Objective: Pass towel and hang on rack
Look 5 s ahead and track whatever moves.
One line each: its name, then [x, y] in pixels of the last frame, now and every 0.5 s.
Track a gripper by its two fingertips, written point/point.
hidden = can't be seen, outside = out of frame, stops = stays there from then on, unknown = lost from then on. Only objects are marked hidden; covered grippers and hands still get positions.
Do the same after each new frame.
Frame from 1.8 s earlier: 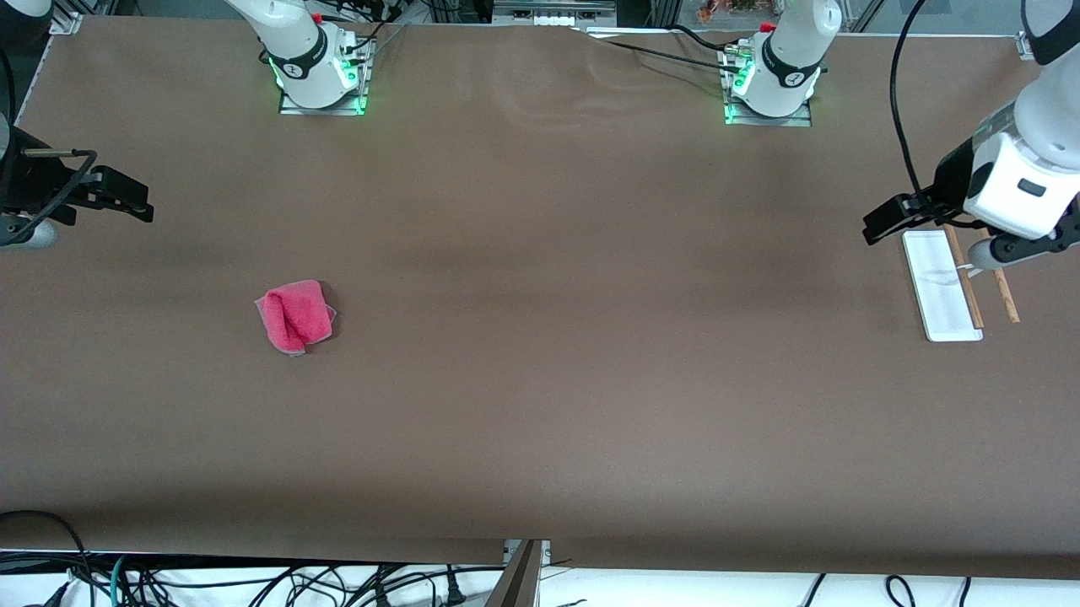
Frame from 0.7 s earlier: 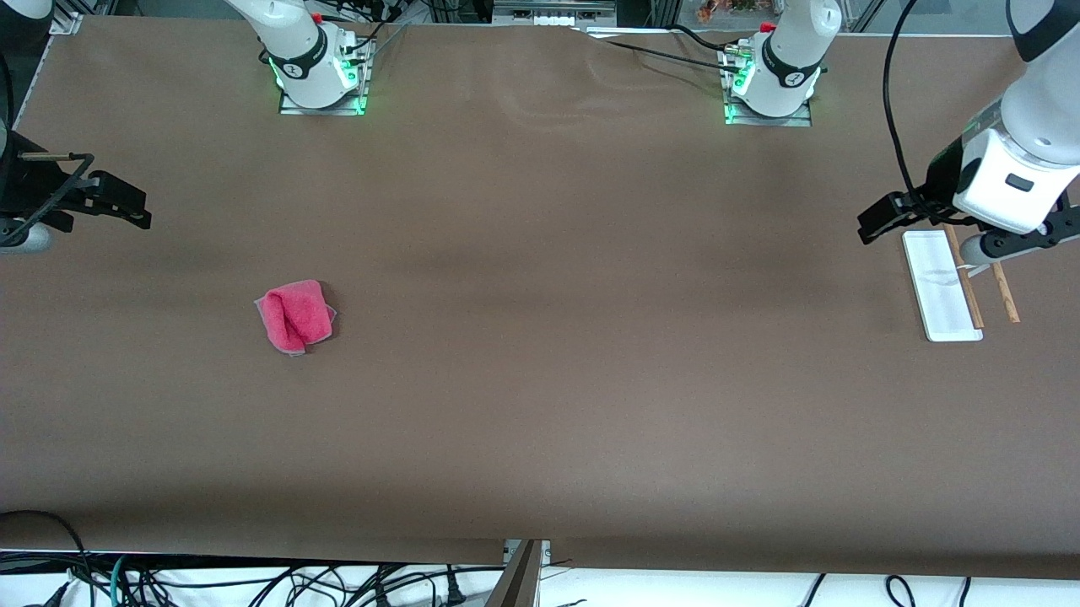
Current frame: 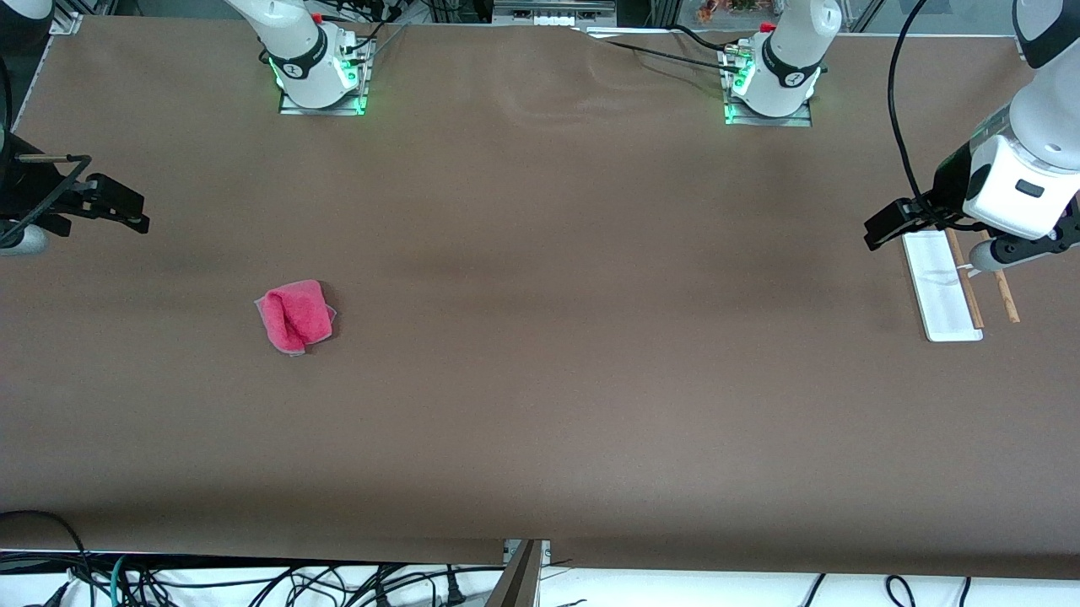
robot's left gripper: [869, 242]/[931, 223] [878, 244]/[936, 224] [853, 235]/[914, 221] [874, 221]/[939, 228] [865, 205]/[930, 212] stops
robot's right gripper: [71, 229]/[143, 227] [70, 234]/[142, 231] [68, 236]/[140, 233] [82, 246]/[151, 244] [127, 292]/[189, 289] [191, 337]/[244, 334] [244, 359]/[292, 353] [264, 356]/[309, 350] [259, 353]/[304, 345] [271, 348]/[292, 344] [281, 347]/[282, 347]

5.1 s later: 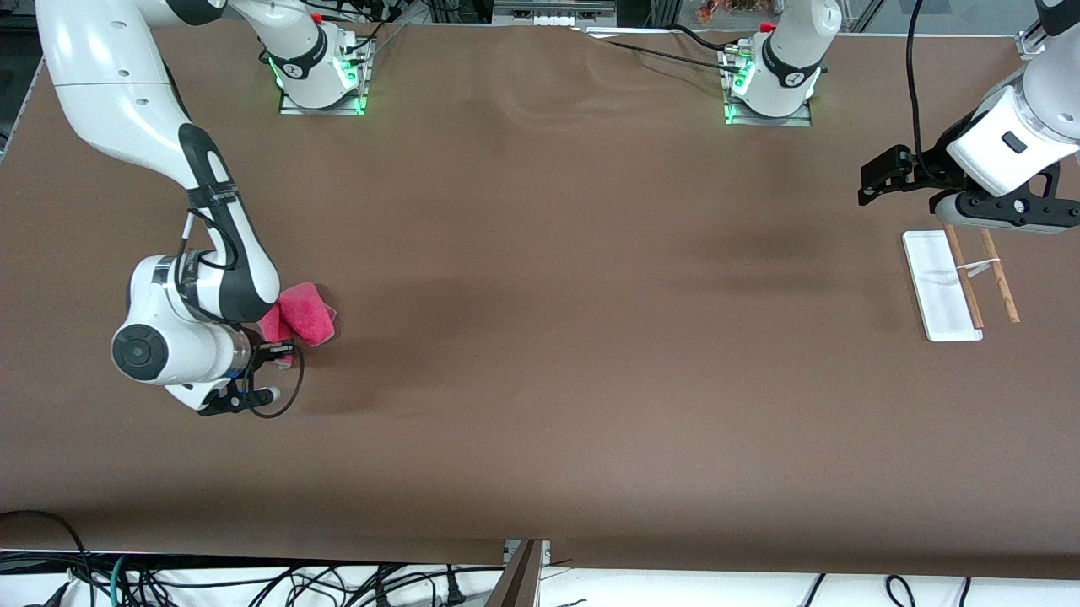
pink towel: [297, 319] [282, 363] [312, 364] [419, 335] [502, 303] [568, 271] [595, 259] [604, 256] stops
robot's left gripper: [862, 198]/[927, 205] [862, 198]/[927, 205] [862, 196]/[927, 204] [861, 197]/[926, 204] [854, 199]/[919, 208] [821, 218]/[879, 226] [753, 244]/[795, 266] [658, 230]/[686, 268] [608, 222]/[627, 266] stops
robot's right gripper: [278, 353]/[279, 352] [249, 373]/[250, 372] [292, 366]/[293, 366] [408, 332]/[409, 332] [522, 284]/[524, 284] [588, 249]/[589, 249] [605, 244]/[607, 244] [620, 235]/[621, 235] stops

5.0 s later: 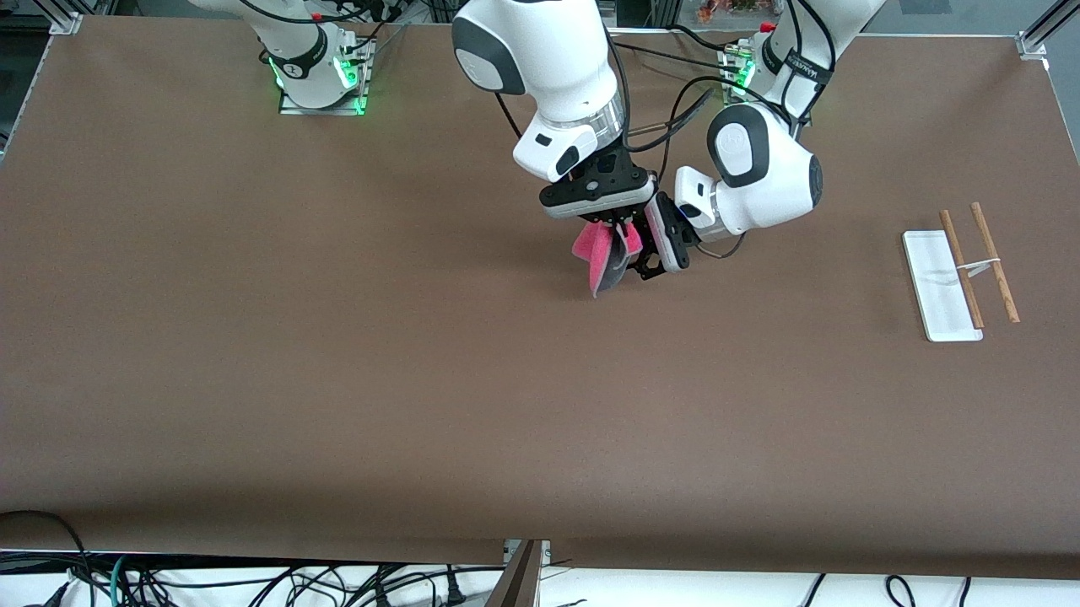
pink towel: [606, 253] [606, 253] [606, 253] [605, 253] [605, 253] [604, 253] [603, 253] [600, 272] [593, 278] [665, 304] [800, 314]
robot's left gripper: [602, 222]/[618, 266] [589, 224]/[603, 263] [589, 226]/[602, 262] [589, 226]/[602, 262] [588, 227]/[601, 262] [589, 241]/[593, 251] [591, 246]/[591, 247] [592, 247]/[592, 248] [591, 248]/[592, 249] [657, 276]/[657, 277] [806, 295]/[807, 296]
robot's right gripper: [621, 234]/[622, 234] [621, 234]/[623, 234] [621, 234]/[623, 234] [621, 235]/[623, 234] [621, 235]/[623, 234] [621, 235]/[622, 235] [621, 235]/[622, 235] [610, 238]/[631, 234] [587, 239]/[647, 229] [574, 249]/[635, 239] [465, 289]/[528, 277]

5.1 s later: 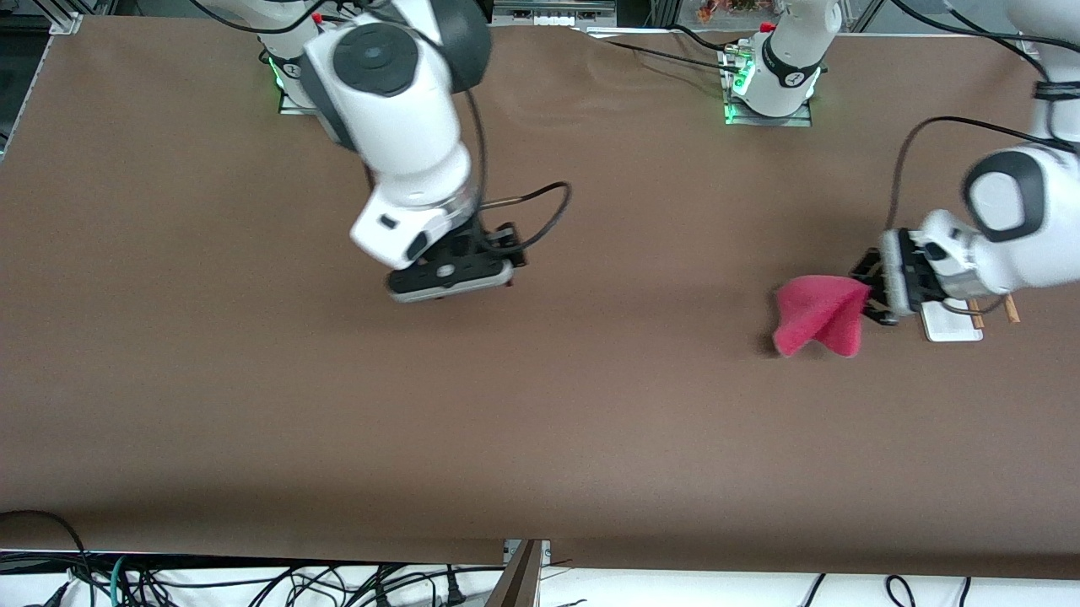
pink towel: [820, 315] [937, 319] [952, 302] [967, 285] [974, 278] stops
robot's left gripper: [828, 297]/[828, 298] [947, 302]/[947, 303] [1018, 270]/[1018, 271] [1019, 252]/[1023, 270] outside outside outside outside [1047, 297]/outside [939, 246]/[1008, 275] [907, 231]/[973, 233]
robot's right gripper: [443, 293]/[507, 282] [309, 315]/[377, 310] [190, 326]/[263, 331] [102, 272]/[168, 284] [64, 232]/[130, 246] [66, 230]/[135, 240] stops

